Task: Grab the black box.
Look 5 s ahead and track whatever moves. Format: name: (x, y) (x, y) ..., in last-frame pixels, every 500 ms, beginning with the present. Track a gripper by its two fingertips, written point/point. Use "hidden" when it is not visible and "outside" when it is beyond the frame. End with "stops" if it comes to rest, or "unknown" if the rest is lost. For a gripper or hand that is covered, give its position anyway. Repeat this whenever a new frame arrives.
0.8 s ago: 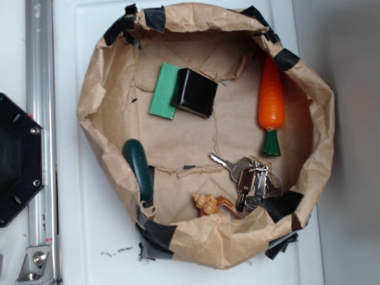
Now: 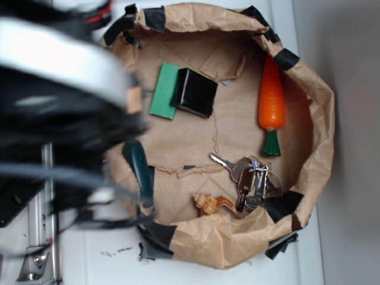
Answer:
black box: (195, 93) (195, 93) (195, 93) (195, 93) (195, 93) (195, 93) (202, 90) (204, 91) (207, 92) (213, 92) (218, 92)
green rectangular block: (166, 91) (166, 91) (166, 91) (166, 91) (166, 91) hidden (166, 91) (164, 96) (164, 101) (164, 103) (164, 104)
robot gripper: (101, 145)/(104, 86) (169, 135)/(181, 78) (185, 131)/(201, 74) (184, 130)/(199, 74) (177, 117)/(191, 63) (170, 105)/(184, 54) (177, 103)/(189, 56) (182, 115)/(194, 62) (191, 121)/(202, 66) (205, 118)/(213, 66) (216, 116)/(221, 67)

